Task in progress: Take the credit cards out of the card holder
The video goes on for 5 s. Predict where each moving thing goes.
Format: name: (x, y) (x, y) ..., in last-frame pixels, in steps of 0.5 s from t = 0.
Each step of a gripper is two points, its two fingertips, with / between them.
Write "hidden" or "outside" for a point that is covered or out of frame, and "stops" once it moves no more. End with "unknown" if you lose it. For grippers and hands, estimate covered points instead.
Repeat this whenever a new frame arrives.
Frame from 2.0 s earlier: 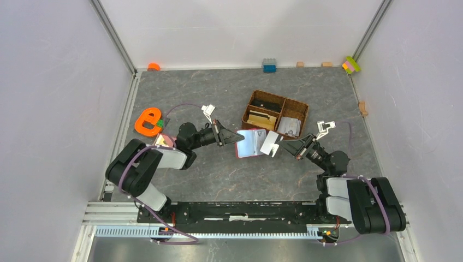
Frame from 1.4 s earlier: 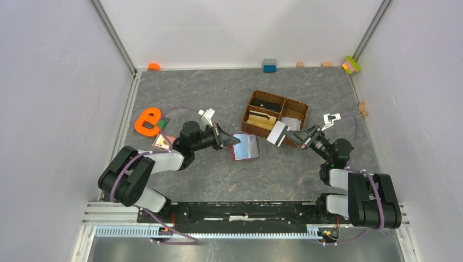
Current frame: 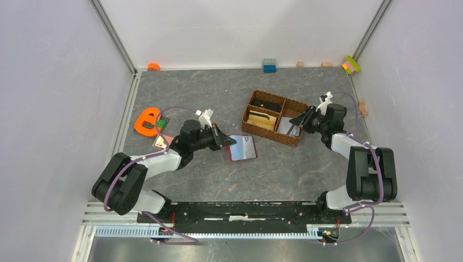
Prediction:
red card holder with blue sleeves: (242, 148) (242, 146) (241, 145) (244, 142) (252, 142) (254, 146) (254, 143) (258, 139) (258, 138) (255, 141) (252, 145)
white patterned credit card: (249, 147) (249, 145) (248, 144) (252, 140) (262, 140) (264, 144) (264, 141) (266, 139) (267, 138) (264, 140) (260, 145)
robot's left gripper: (235, 142)/(235, 142) (236, 140)/(236, 140) (236, 139)/(236, 139) (237, 137)/(237, 137) (242, 141)/(242, 141) (242, 144)/(242, 144) (239, 139)/(239, 139) (219, 133)/(228, 133) (240, 141)/(243, 143) (252, 147)/(252, 148) (253, 147)/(254, 149)
robot's right gripper: (291, 120)/(294, 122) (279, 116)/(288, 115) (280, 131)/(295, 130) (274, 138)/(286, 133) (270, 142)/(277, 133) (269, 146)/(272, 137) (269, 144)/(269, 144) (271, 139)/(271, 139) (272, 140)/(272, 140) (269, 142)/(269, 142) (266, 146)/(266, 146)

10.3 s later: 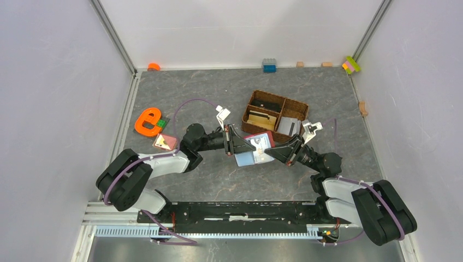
red card holder with blue sleeves: (255, 149) (256, 149) (259, 147) (264, 142) (262, 146) (258, 154) stops
white patterned credit card: (262, 148) (262, 148) (261, 148) (259, 145) (250, 139) (246, 136) (248, 139) (252, 143) (255, 145) (267, 136) (283, 126)
robot's left gripper: (256, 148)/(256, 148) (257, 148)/(257, 148) (256, 148)/(256, 148) (254, 145)/(254, 145) (245, 139)/(245, 139) (240, 137)/(240, 137) (241, 139)/(241, 139) (248, 144)/(248, 144) (251, 146)/(251, 146) (245, 140)/(248, 142) (235, 135)/(240, 137)
robot's right gripper: (265, 149)/(265, 148) (268, 148)/(268, 148) (269, 148)/(269, 148) (274, 142)/(274, 142) (275, 144)/(275, 144) (266, 151)/(267, 151) (269, 144)/(278, 142) (264, 148)/(266, 141) (262, 149)/(262, 147) (270, 139)/(270, 139) (286, 129)/(286, 129)

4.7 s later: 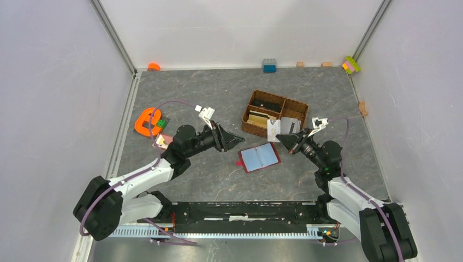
white patterned credit card: (274, 130) (286, 122) stops
robot's left gripper: (239, 136)/(244, 138) (233, 135)/(239, 137) (231, 135)/(237, 136) (230, 134)/(236, 136) (226, 133)/(233, 134) (219, 133)/(232, 135) (225, 151)/(236, 152) (226, 165)/(235, 166) (235, 166)/(239, 166) (235, 160)/(235, 160) (229, 158)/(229, 158)
robot's right gripper: (277, 134)/(277, 134) (290, 124)/(290, 124) (288, 122)/(288, 122) (285, 115)/(289, 117) (274, 110)/(291, 113) (270, 122)/(288, 121) (267, 138)/(284, 134) (258, 141)/(275, 134) (258, 145)/(274, 137) (237, 152)/(248, 134) (221, 154)/(226, 135)

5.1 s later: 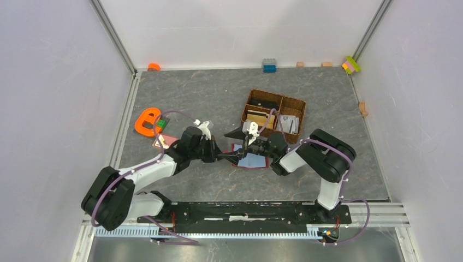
red card holder with blue sleeves: (250, 156) (244, 156) (239, 155) stops
robot's left gripper: (225, 156)/(225, 156) (216, 152)/(216, 152) (216, 153)/(216, 153) (216, 152)/(216, 152) (216, 153)/(216, 153) (216, 153)/(216, 153) (217, 153)/(217, 153) (218, 153)/(218, 153) (220, 153)/(220, 153) (221, 156)/(221, 156) (218, 157)/(226, 157)
robot's right gripper: (219, 154)/(224, 136) (219, 154)/(224, 137) (218, 162)/(220, 146) (215, 161)/(215, 146) (217, 162)/(217, 148) (231, 160)/(233, 145) (240, 160)/(244, 145) (241, 144)/(251, 128) (251, 139)/(266, 132) (256, 149)/(272, 145) (254, 151)/(267, 148)

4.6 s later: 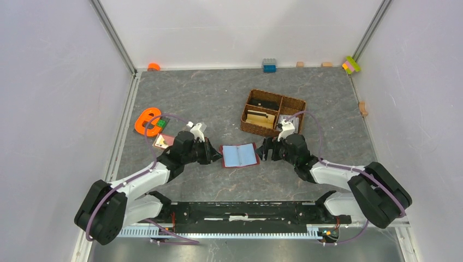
robot's left gripper: (221, 156)/(222, 156) (217, 159)/(225, 158) (221, 160)/(221, 159) (221, 152)/(221, 152) (222, 153)/(222, 153) (223, 155)/(223, 155) (226, 153)/(226, 153) (221, 158)/(231, 158) (211, 156)/(223, 154) (221, 153)/(230, 152) (223, 156)/(231, 155)
robot's right gripper: (257, 149)/(272, 146) (252, 150)/(264, 147) (250, 151)/(260, 149) (252, 147)/(266, 143) (249, 157)/(259, 152) (243, 154)/(244, 153) stops

